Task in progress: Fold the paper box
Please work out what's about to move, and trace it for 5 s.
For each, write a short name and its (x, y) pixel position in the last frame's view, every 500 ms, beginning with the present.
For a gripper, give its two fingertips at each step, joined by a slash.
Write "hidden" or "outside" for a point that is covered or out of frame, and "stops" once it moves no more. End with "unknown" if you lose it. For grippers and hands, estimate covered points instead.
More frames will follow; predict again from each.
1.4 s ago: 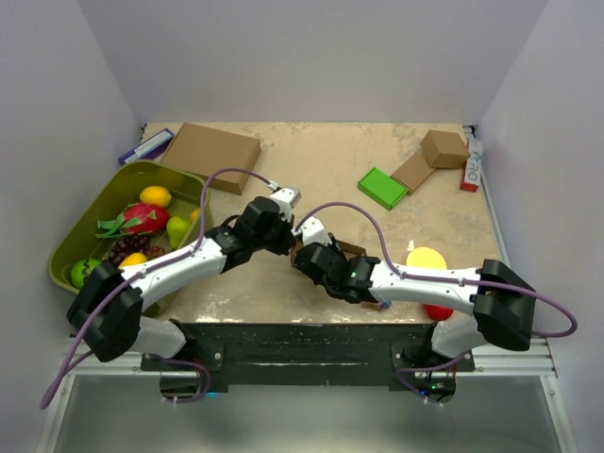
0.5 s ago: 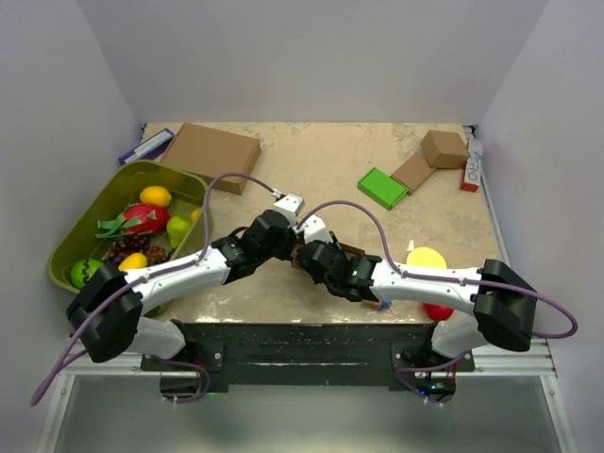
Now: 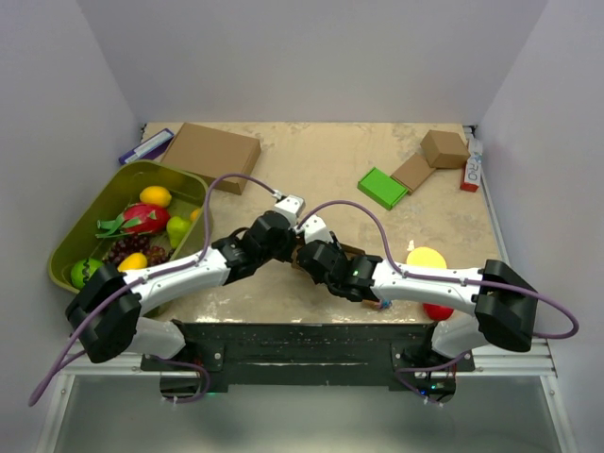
robot's left gripper: (294, 244)/(296, 245) (285, 244)/(297, 249) (285, 235)/(293, 238) (294, 234)/(296, 235) (295, 235)/(295, 235) (295, 237)/(295, 237) (293, 243)/(293, 243) stops
robot's right gripper: (316, 263)/(331, 255) (316, 263)/(331, 255) (316, 263)/(330, 255) (316, 263)/(330, 255) (316, 263)/(330, 255) (316, 263)/(330, 255) (315, 263)/(330, 255) (320, 265)/(350, 253) (352, 273)/(381, 267) (354, 269)/(373, 266) (359, 268)/(368, 266)

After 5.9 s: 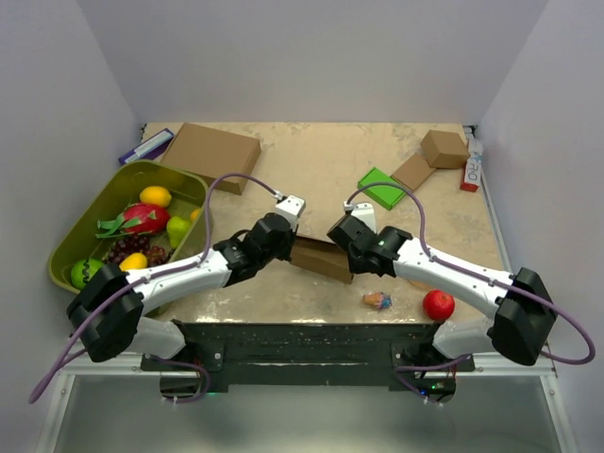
small brown paper box: (322, 260) (321, 260) (321, 260) (322, 260) (323, 260) (323, 260) (322, 260) (321, 260) (322, 258) (325, 254) (328, 249)
robot's right gripper: (360, 262)/(361, 262) (357, 260)/(358, 260) (349, 258)/(361, 256) (358, 259)/(362, 258) (361, 258)/(361, 258) (361, 259)/(361, 258) (360, 262)/(360, 262) (358, 262)/(359, 262) (358, 256)/(359, 256) (361, 251)/(361, 251) (361, 242)/(362, 242)

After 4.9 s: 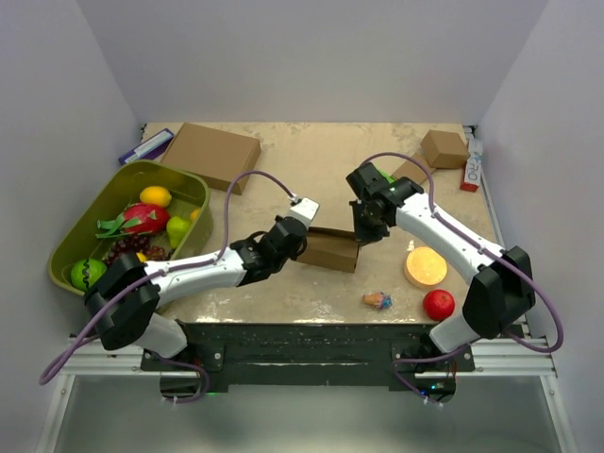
small brown paper box: (327, 249) (329, 246) (330, 244) (331, 242) (333, 241) (339, 239) stops
robot's left gripper: (292, 236)/(293, 237) (294, 235)/(294, 235) (295, 234)/(296, 234) (298, 231)/(299, 232) (298, 231)/(298, 232) (303, 231)/(304, 231) (306, 231)/(307, 231) stops
robot's right gripper: (361, 243)/(361, 243) (362, 238)/(362, 238) (363, 235)/(363, 235) (365, 236)/(366, 236) (364, 232)/(365, 233) (372, 228)/(372, 228) (375, 224)/(375, 224) (379, 231)/(391, 233) (375, 232)/(387, 234) (381, 230)/(382, 230) (379, 231)/(380, 231)

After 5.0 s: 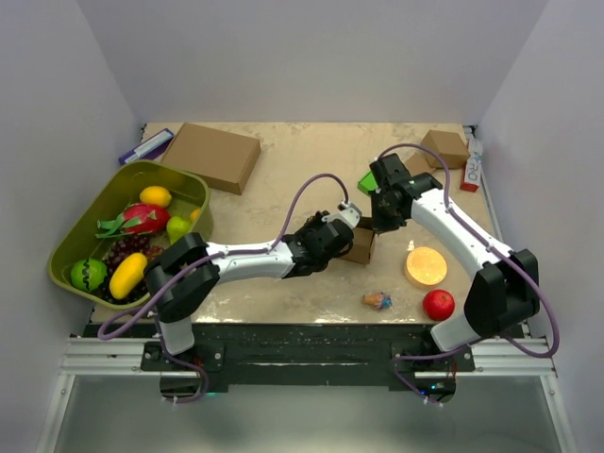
robot's left gripper: (308, 227)/(308, 227) (305, 223)/(312, 231) (295, 231)/(315, 246) (287, 222)/(307, 233) (303, 230)/(313, 234) (308, 226)/(312, 228) stops
robot's right gripper: (379, 231)/(380, 231) (377, 232)/(378, 232) (375, 229)/(376, 229) (374, 227)/(374, 227) (374, 227)/(374, 227) (374, 231)/(375, 231) (375, 234)/(375, 234) (374, 236)/(375, 236) (367, 239)/(387, 240) (355, 222)/(386, 216) (332, 243)/(362, 227)

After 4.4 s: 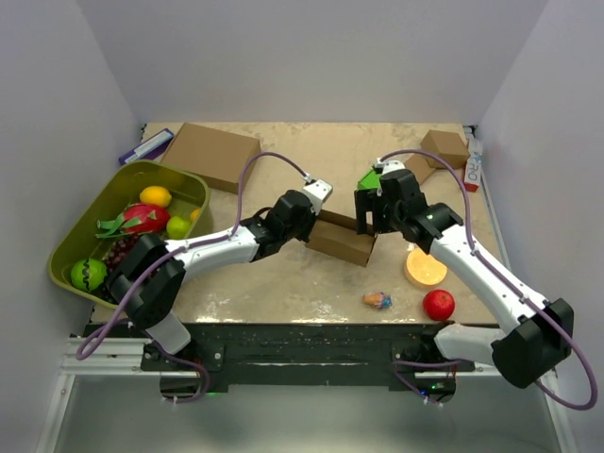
small brown paper box: (341, 238) (340, 243) (340, 248) stops
robot's left gripper: (311, 222)/(312, 223) (311, 223)/(313, 224) (313, 225)/(314, 227) (312, 225)/(314, 226) (294, 221)/(309, 232) (303, 216)/(314, 225) (307, 220)/(313, 225) (310, 219)/(315, 223) (312, 219)/(314, 221) (307, 215)/(314, 220) (306, 205)/(323, 215)
robot's right gripper: (358, 223)/(389, 218) (333, 243)/(363, 226) (331, 250)/(362, 233) (330, 255)/(360, 240) (331, 256)/(360, 242) (333, 256)/(359, 244) (333, 257)/(358, 245) stops

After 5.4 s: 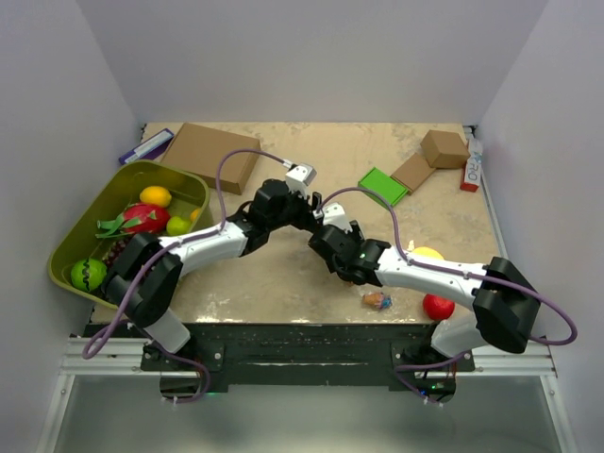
robot's left gripper: (312, 208)/(329, 217) (310, 220)/(324, 227) (305, 219)/(322, 227) (304, 203)/(322, 211) (312, 202)/(330, 210) (308, 210)/(326, 217) (309, 211)/(325, 217) (309, 216)/(323, 221) (305, 214)/(325, 221) (308, 211)/(326, 218) (303, 238)/(316, 243)
robot's right gripper: (337, 255)/(356, 247) (334, 261)/(361, 249) (330, 242)/(365, 233) (355, 229)/(389, 229) (358, 234)/(393, 235) (354, 237)/(388, 237) (349, 251)/(369, 249) (353, 262)/(362, 261) (347, 259)/(373, 258) (346, 247)/(374, 246) (344, 250)/(363, 249)

